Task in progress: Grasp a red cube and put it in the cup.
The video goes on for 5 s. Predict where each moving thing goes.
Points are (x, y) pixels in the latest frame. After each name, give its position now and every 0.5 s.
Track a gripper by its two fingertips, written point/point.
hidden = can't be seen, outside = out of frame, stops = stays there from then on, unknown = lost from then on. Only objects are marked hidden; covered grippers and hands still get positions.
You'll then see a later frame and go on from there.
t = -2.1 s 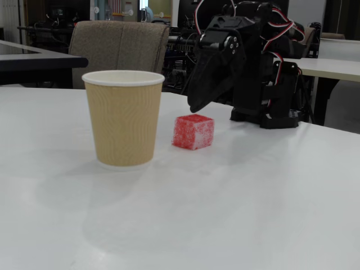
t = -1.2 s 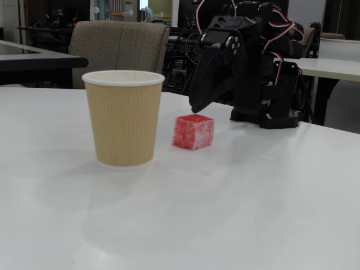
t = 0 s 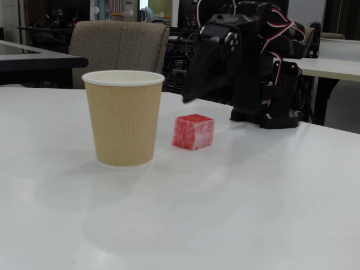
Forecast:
red speckled cube: (193, 132) (193, 132) (193, 132) (193, 132) (193, 132) (193, 132) (193, 132) (193, 132) (193, 132) (189, 129) (181, 124)
black robot gripper: (185, 102)/(184, 96) (178, 97)/(200, 96) (170, 92)/(217, 95) (165, 93)/(226, 97) (166, 103)/(226, 107) (176, 117)/(235, 125) (183, 129)/(242, 139) (179, 131)/(237, 137) (176, 133)/(232, 135) (173, 130)/(219, 133) (170, 124)/(198, 131)

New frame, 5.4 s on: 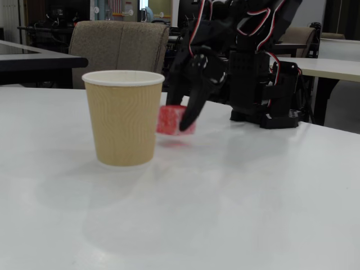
red speckled cube: (175, 120) (163, 89) (151, 59) (149, 35) (126, 32) hidden hidden hidden hidden hidden hidden
brown paper cup: (123, 118) (116, 120) (109, 121) stops
black robot gripper: (168, 119)/(182, 129) (157, 85)/(168, 94) (146, 51)/(154, 59) (143, 28)/(152, 32) (119, 27)/(128, 30) (113, 37)/(118, 41) (114, 48)/(114, 52) (137, 71)/(137, 71) (175, 100)/(177, 96) (187, 114)/(186, 108) (188, 113)/(186, 106)

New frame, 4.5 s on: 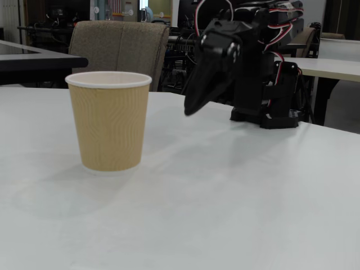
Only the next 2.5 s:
black robot gripper: (187, 114)/(186, 108) (188, 113)/(186, 106) (188, 111)/(186, 105) (189, 113)/(187, 106) (188, 112)/(185, 105) (182, 110)/(179, 104)

